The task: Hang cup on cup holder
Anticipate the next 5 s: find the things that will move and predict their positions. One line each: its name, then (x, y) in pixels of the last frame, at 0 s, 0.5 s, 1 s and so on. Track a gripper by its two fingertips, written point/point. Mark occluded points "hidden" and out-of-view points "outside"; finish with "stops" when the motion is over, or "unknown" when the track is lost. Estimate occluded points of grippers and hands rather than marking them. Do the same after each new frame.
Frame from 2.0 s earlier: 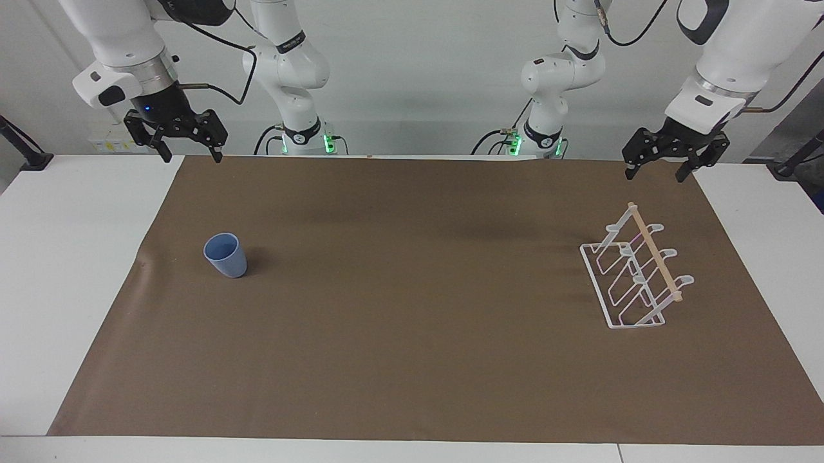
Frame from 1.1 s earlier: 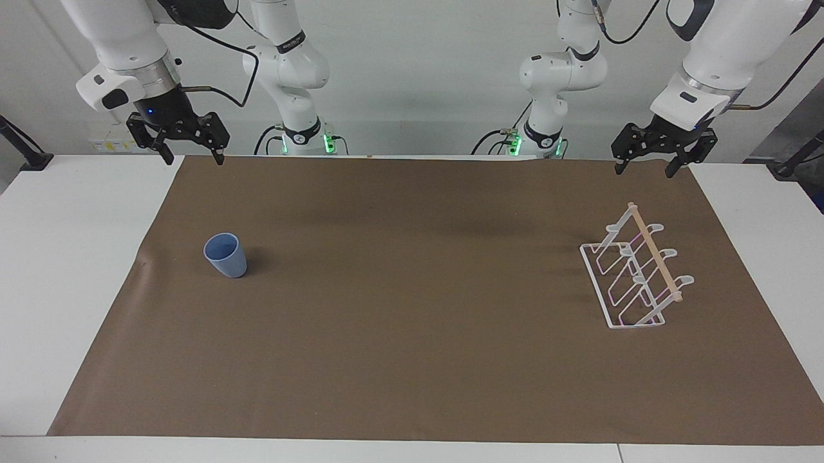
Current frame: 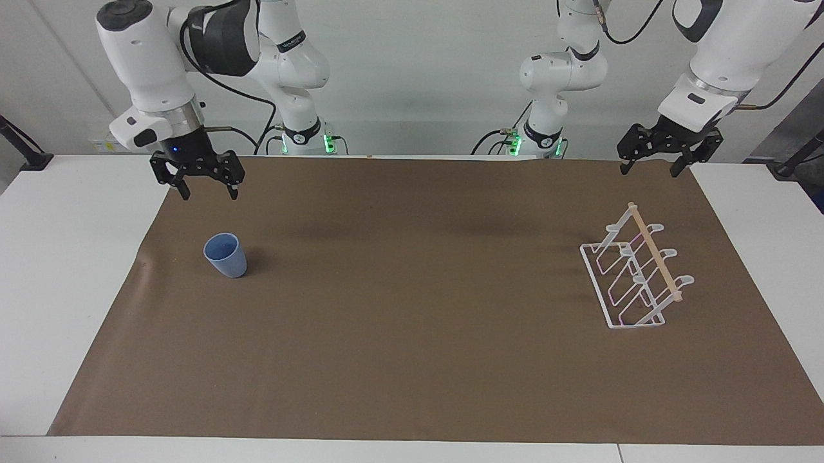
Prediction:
blue plastic cup: (225, 255) (225, 255) (225, 255) (233, 253) (237, 251) (243, 252) (312, 253) (385, 240) (438, 220) (473, 199) (482, 181)
robot's left gripper: (628, 170)/(675, 171) (628, 170)/(675, 171) (630, 170)/(677, 171) (627, 170)/(674, 172) (626, 170)/(672, 171) (625, 180)/(672, 181) (622, 178)/(668, 179) (607, 175)/(645, 178) (594, 181)/(610, 172) (560, 191)/(563, 171) (540, 191)/(539, 172)
robot's right gripper: (202, 212)/(244, 211) (219, 233)/(258, 232) (233, 247)/(269, 245) (244, 246)/(262, 245) (249, 243)/(252, 243) (258, 244)/(261, 243) (325, 242)/(328, 241) (392, 227)/(394, 225) (442, 208)/(444, 206) (477, 183)/(479, 181) (495, 147)/(496, 144)

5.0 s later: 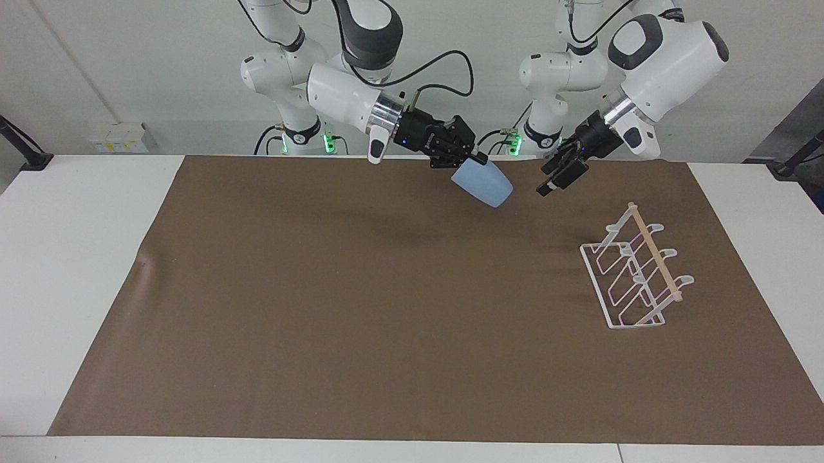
blue plastic cup: (482, 181) (494, 162) (493, 163) (492, 163) (489, 166) (488, 166) (497, 170) (519, 182) (559, 205) (606, 231) (653, 255)
robot's left gripper: (540, 191)/(539, 172) (530, 182)/(529, 165) (514, 181)/(516, 166) (502, 182)/(506, 167) (499, 183)/(503, 172) (499, 184)/(503, 172) (503, 185)/(506, 174) (527, 199)/(533, 188) (568, 220)/(580, 208) (617, 243)/(634, 232) (665, 266)/(686, 252)
robot's right gripper: (494, 148)/(496, 145) (498, 143)/(500, 140) (497, 143)/(499, 141) (497, 144)/(498, 142) (494, 147)/(495, 145) (493, 149)/(498, 142) (482, 156)/(501, 128) (480, 158)/(500, 128) (456, 182)/(483, 150) (416, 211)/(448, 180) (378, 225)/(407, 194)

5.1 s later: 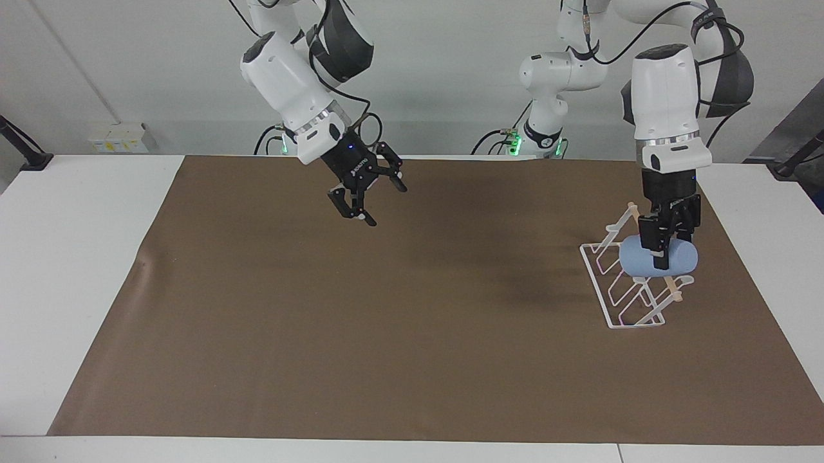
blue plastic cup: (658, 257) (662, 266) (655, 268) (654, 266) (663, 266) (661, 267) (655, 269) (641, 277) (624, 289) stops
robot's left gripper: (667, 269)/(688, 255) (668, 278)/(690, 263) (660, 279)/(683, 265) (660, 277)/(683, 264) (670, 276)/(693, 263) (668, 277)/(691, 264) (659, 278)/(682, 265) (654, 279)/(677, 266) (650, 278)/(680, 262) (648, 276)/(673, 259) (650, 263)/(668, 242)
robot's right gripper: (374, 224)/(402, 193) (335, 207)/(368, 178) (261, 198)/(305, 178) (211, 166)/(262, 161) (185, 153)/(237, 152) (195, 161)/(243, 160) stops

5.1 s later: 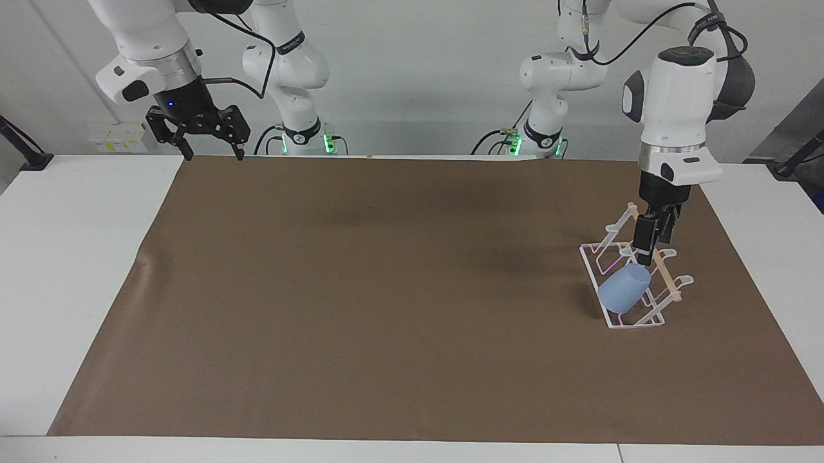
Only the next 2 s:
robot's left gripper: (647, 261)/(665, 240) (631, 220)/(664, 206) (620, 190)/(662, 188) (629, 175)/(675, 177) (625, 176)/(670, 178)

